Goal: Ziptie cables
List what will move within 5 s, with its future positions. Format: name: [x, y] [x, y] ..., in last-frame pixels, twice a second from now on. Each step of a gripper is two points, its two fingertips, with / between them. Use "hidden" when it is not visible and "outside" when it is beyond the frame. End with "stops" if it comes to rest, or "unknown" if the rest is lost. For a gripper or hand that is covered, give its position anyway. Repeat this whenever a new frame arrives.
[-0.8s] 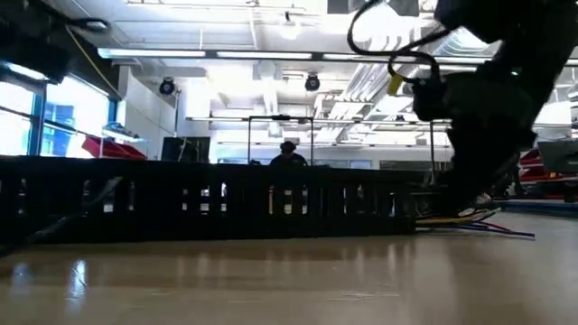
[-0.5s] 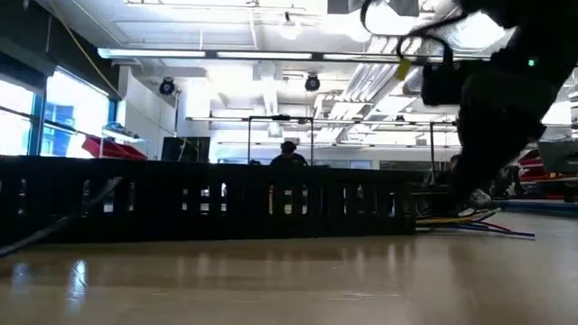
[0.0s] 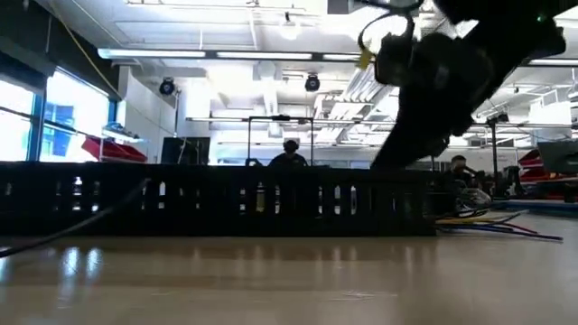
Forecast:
black slotted cable duct: [217, 200] [309, 201] [321, 200] [321, 200] [322, 200] [325, 200] [341, 200] stops
bundle of multicolored cables: [479, 224] [497, 233] [479, 240] [477, 241] [467, 244] [456, 248] stops
black zip tie: [76, 227] [113, 218] [149, 215] [154, 214] [172, 211] [183, 211] [221, 210] stops
left gripper: outside [155, 188]/[185, 137] [235, 153]/[252, 96] [188, 159]/[218, 104] [223, 180]/[244, 130] [223, 173]/[232, 120] [264, 173]/[274, 112] [253, 146]/[260, 124] [208, 86]/[212, 79] [166, 53]/[168, 47] [157, 60]/[157, 53]
right gripper: [375, 176]/[368, 171] [438, 189]/[431, 182] [417, 145]/[411, 136] [486, 124]/[478, 114] [474, 167]/[465, 157] [440, 165]/[432, 155] [417, 170]/[410, 161] [399, 132]/[393, 125] outside outside outside

